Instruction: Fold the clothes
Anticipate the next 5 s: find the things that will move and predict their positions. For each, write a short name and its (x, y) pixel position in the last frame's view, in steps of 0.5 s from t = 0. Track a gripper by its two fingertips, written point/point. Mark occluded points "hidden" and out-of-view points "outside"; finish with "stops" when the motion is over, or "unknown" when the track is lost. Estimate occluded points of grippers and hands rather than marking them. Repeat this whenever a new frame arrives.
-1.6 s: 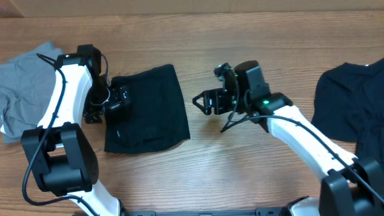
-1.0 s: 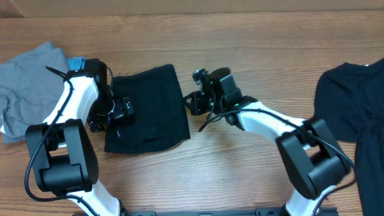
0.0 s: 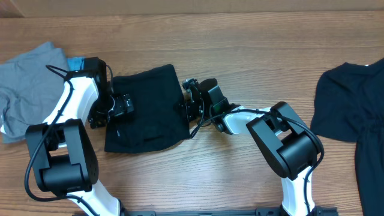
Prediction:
folded black garment: (147, 111) (147, 111) (147, 110) (146, 105) (135, 83) (123, 62) (77, 63) (21, 75) (24, 68) (29, 73) (33, 81)
robot's left gripper: (105, 125)/(131, 114) (108, 123)/(132, 112) (120, 117)/(128, 113) (126, 115)/(127, 115) (134, 89)/(135, 88) (123, 56)/(124, 56) (38, 52)/(38, 51) outside outside outside (17, 94)/(17, 93)
robot's right gripper: (175, 110)/(175, 110) (175, 110)/(175, 110) (175, 111)/(175, 111) (176, 111)/(176, 111) (230, 72)/(233, 72) (260, 84)/(279, 95) (262, 87)/(284, 99) stops

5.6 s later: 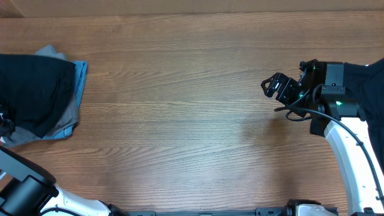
robot's left gripper: (15, 115)/(15, 114) (14, 130)/(14, 100) outside (21, 80)/(21, 80) (57, 109)/(57, 109) (56, 107)/(56, 107) (10, 74)/(10, 73) (21, 99)/(21, 99) (39, 68)/(45, 55) (92, 66)/(114, 47) (92, 66)/(114, 47)

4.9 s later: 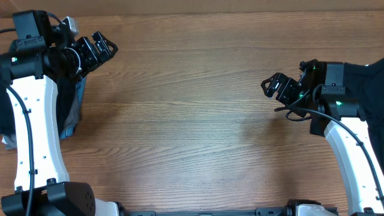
robot's right gripper: (262, 87)/(284, 99) (262, 87)/(284, 99) (262, 87)/(284, 99) (262, 87)/(284, 99) (262, 87)/(284, 99) (263, 86)/(286, 98) (282, 82)/(312, 85) (305, 121)/(336, 120) (291, 118)/(318, 113) (282, 117)/(306, 116) (274, 121)/(298, 123)

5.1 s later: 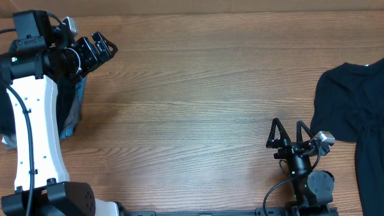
robot's left gripper: (91, 67)/(114, 48) (91, 67)/(114, 48) (91, 67)/(114, 48) (71, 64)/(99, 46) (45, 109)/(86, 97) (67, 162)/(105, 150) (97, 184)/(127, 172) (96, 138)/(121, 130) (97, 125)/(124, 120) (99, 131)/(125, 124) (100, 130)/(128, 125)

